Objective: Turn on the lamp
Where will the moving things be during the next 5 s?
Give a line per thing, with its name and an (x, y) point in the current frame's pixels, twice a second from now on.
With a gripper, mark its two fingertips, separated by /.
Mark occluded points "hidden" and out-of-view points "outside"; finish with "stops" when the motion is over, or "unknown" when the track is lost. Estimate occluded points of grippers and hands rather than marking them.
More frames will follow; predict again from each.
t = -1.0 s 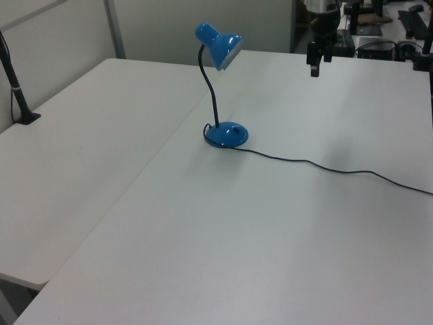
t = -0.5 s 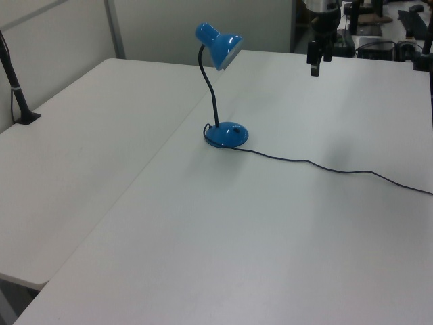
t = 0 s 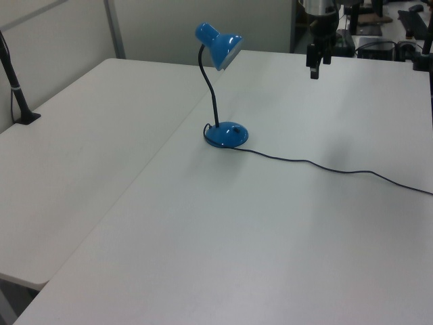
gripper: (327, 64)/(315, 78) (323, 72)/(318, 79) (307, 81)/(307, 81) (271, 108)/(271, 108) (248, 119)/(248, 119) (237, 120)/(237, 120) (234, 127)/(234, 127) (233, 127)/(233, 127) (230, 123)/(230, 123) (273, 100)/(272, 101) (323, 69)/(313, 79)

